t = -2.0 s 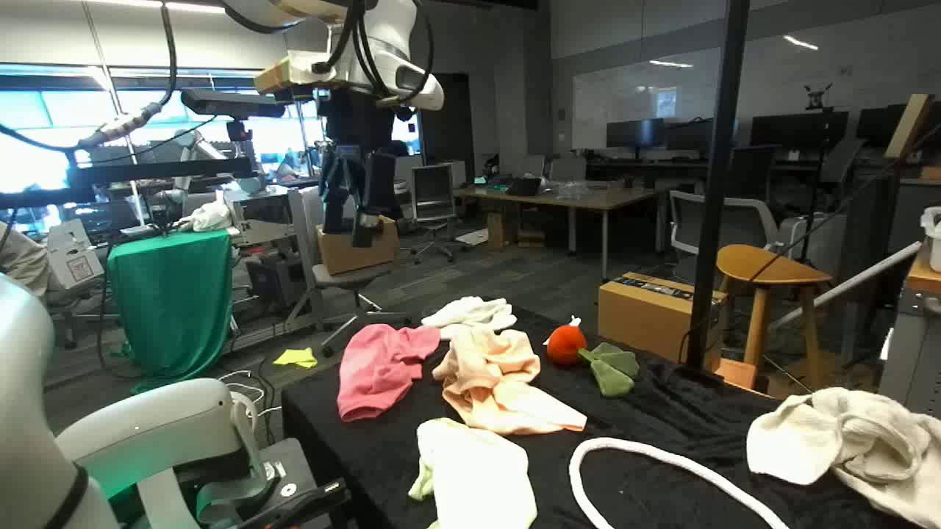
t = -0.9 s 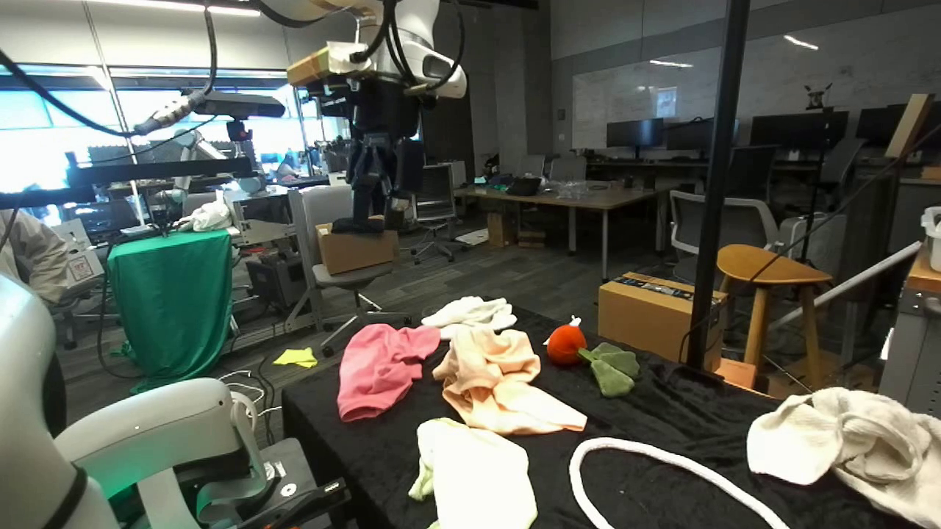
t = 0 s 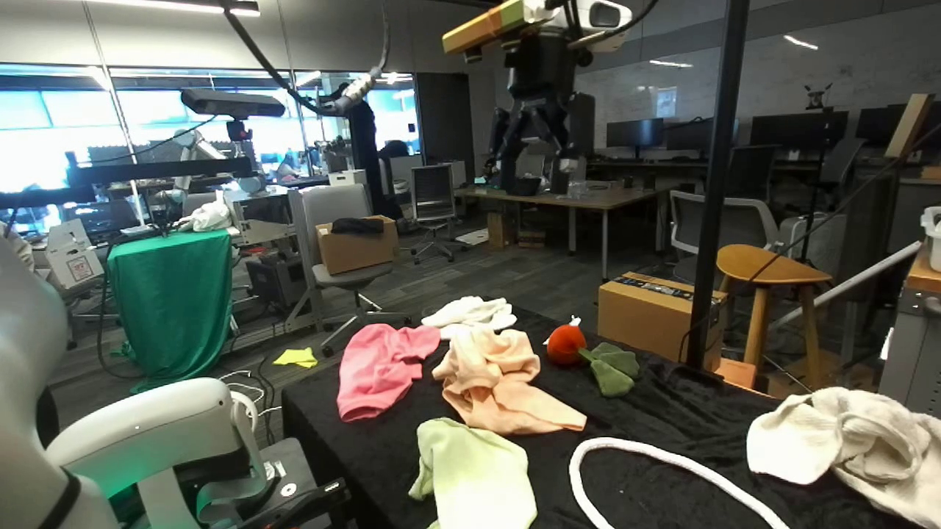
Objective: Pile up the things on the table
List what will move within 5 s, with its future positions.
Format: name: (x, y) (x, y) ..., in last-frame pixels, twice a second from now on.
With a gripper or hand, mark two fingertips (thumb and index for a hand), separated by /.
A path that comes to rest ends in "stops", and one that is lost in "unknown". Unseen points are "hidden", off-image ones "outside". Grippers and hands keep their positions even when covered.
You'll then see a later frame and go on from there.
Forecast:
gripper: (562, 193)/(512, 191) (638, 214)/(578, 208) (687, 275)/(624, 260) (722, 322)/(656, 299) (763, 345)/(694, 319) (784, 382)/(715, 352) (807, 410)/(738, 375) (835, 419)/(767, 383) (858, 428)/(792, 390) (864, 457)/(799, 415) (862, 465)/(797, 422)

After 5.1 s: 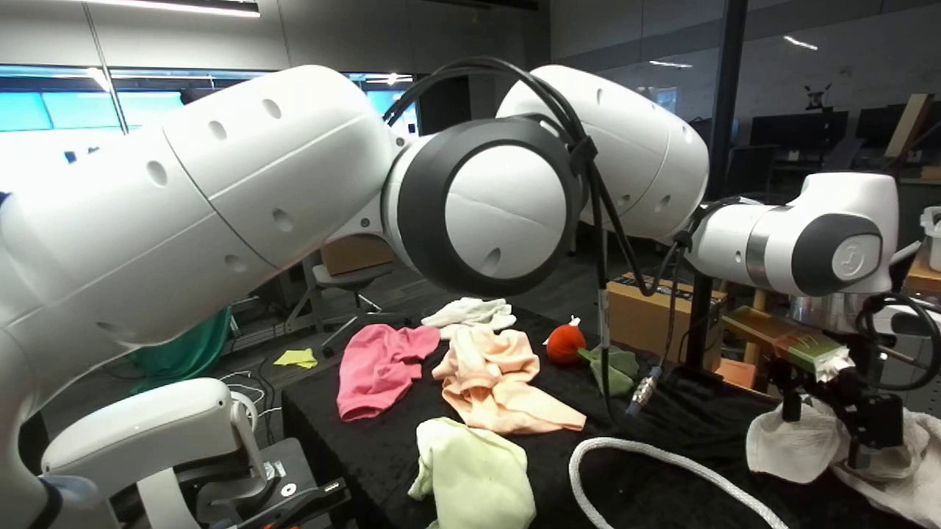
large cream towel: (856, 447) (856, 447) (856, 447) (856, 447) (856, 448) (843, 441) (823, 428) (787, 420) (741, 414) (686, 376) (573, 294)
gripper: (862, 467)/(797, 424) (842, 477)/(780, 432) (843, 468)/(782, 422) (834, 468)/(794, 436) (814, 453)/(808, 448) (766, 421)/(761, 417) (724, 354)/(719, 351) (679, 332)/(674, 330) (667, 302)/(661, 300) (644, 232)/(638, 231) (566, 138)/(559, 138)

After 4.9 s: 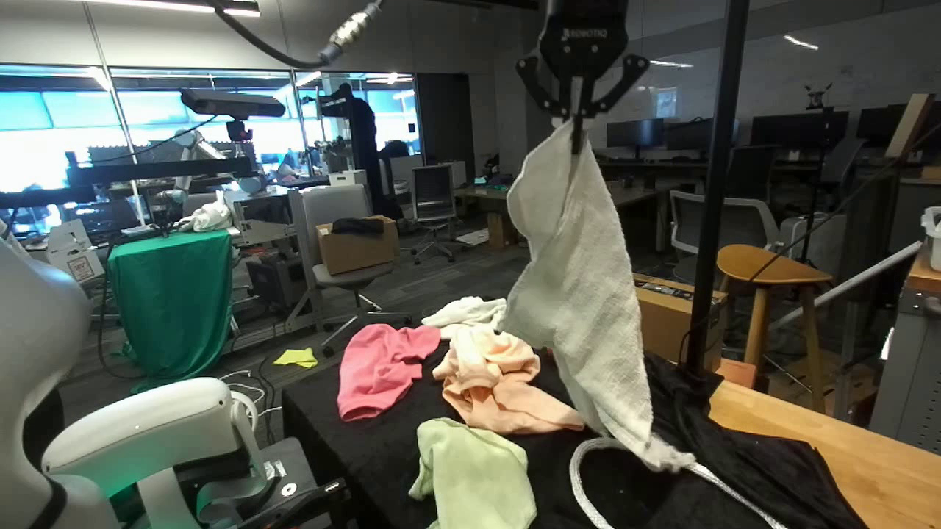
large cream towel: (582, 297) (511, 279) (578, 305) (599, 393) (608, 461) (609, 470) stops
human hand on the right: outside outside outside outside outside (40, 245)/(69, 244) (53, 259)/(81, 257) (76, 285)/(104, 281) (95, 305)/(123, 299) (102, 325)/(130, 318) (105, 334)/(133, 327)
gripper: (577, 154)/(570, 153) (517, 88)/(510, 89) (580, 138)/(575, 139) (622, 170)/(605, 172) (629, 181)/(575, 188) (539, 216)/(490, 221) (492, 257)/(453, 257) (504, 288)/(468, 283) (535, 299)/(500, 292) (557, 314)/(519, 308) (585, 327)/(544, 321)

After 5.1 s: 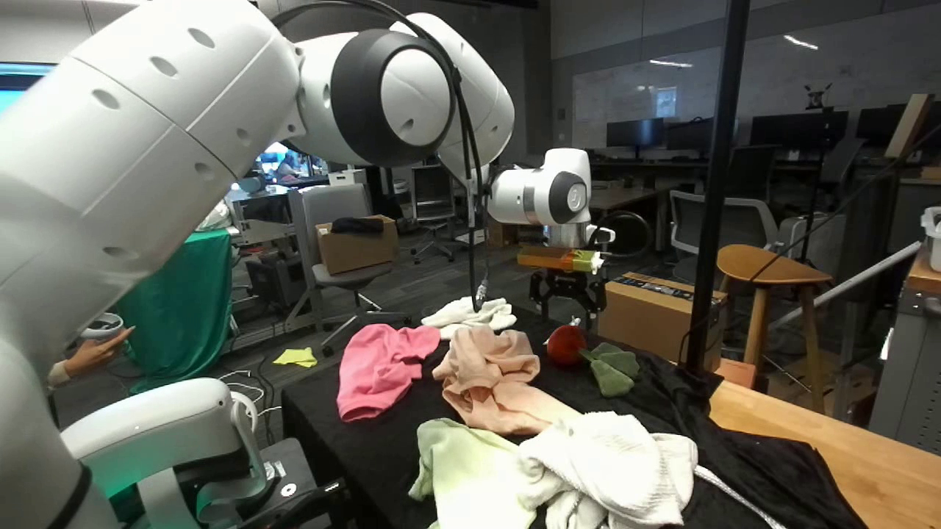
red plush radish with green leaves: (591, 359) (591, 359) (591, 359) (591, 356) (591, 354) (573, 334) (554, 314) (520, 359) (485, 403) (506, 434) (511, 442)
human hand on the right: (106, 335)/(134, 328) (101, 346)/(129, 340) (96, 350)/(121, 344) outside outside outside outside outside outside outside outside
gripper: (589, 328)/(548, 321) (584, 333)/(544, 323) (587, 348)/(547, 338) (583, 348)/(561, 342) (578, 339)/(572, 337) (577, 314)/(571, 313) (553, 299)/(546, 298) (515, 326)/(508, 324) (483, 380)/(476, 377) (501, 412)/(495, 409) (515, 420)/(494, 405)

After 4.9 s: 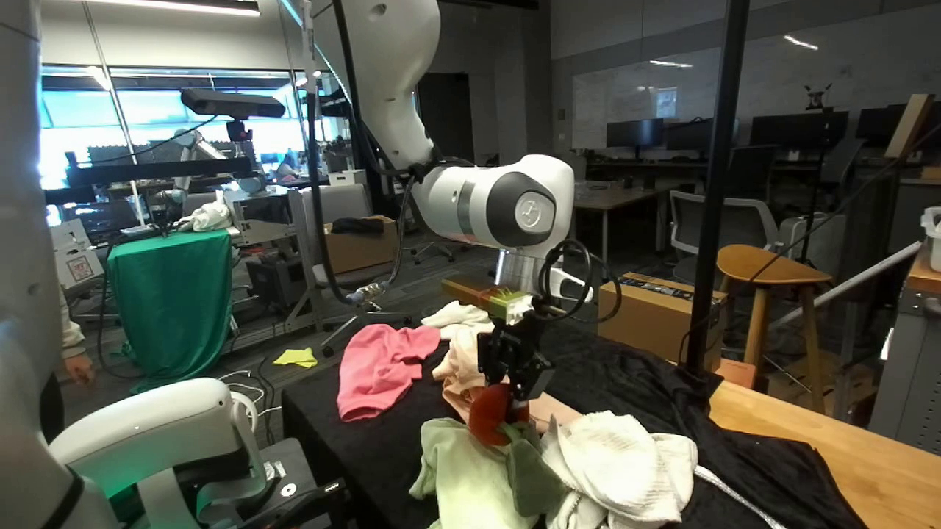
human hand on the left: (94, 372)/(85, 385) (92, 370)/(83, 383) (82, 367)/(76, 380) (70, 365)/(66, 377) (69, 360)/(66, 370) outside outside outside outside outside outside
human hand on the right: outside outside outside (69, 265)/(98, 262) (90, 269)/(118, 265) (106, 270)/(132, 265) (117, 266)/(143, 263) (108, 274)/(131, 270) (91, 289)/(112, 289) stops
gripper: (512, 421)/(494, 408) (539, 396)/(500, 373) (546, 329)/(503, 320) (507, 296)/(468, 294) (478, 301)/(442, 301) (476, 304)/(442, 304) (476, 301)/(445, 300) (468, 299)/(438, 297) (463, 301)/(437, 293) (478, 312)/(451, 307) (473, 315)/(446, 310)

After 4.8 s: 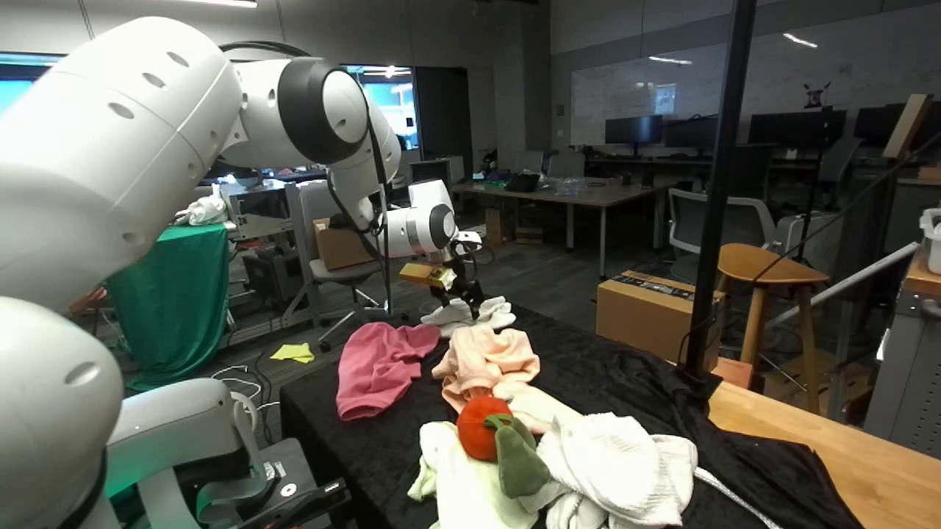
small white cloth: (470, 316) (470, 316) (470, 315) (470, 311) (477, 289) (500, 261) (515, 263) (517, 304) (518, 342) (514, 383) (513, 397)
gripper: (476, 315)/(450, 310) (469, 317)/(447, 312) (462, 316)/(456, 315) (458, 307)/(455, 306) (465, 274)/(462, 274) (494, 230)/(492, 230) (503, 231)/(500, 230) (503, 266)/(501, 265) (502, 300)/(500, 299) (499, 314)/(493, 305) (478, 304)/(466, 294)

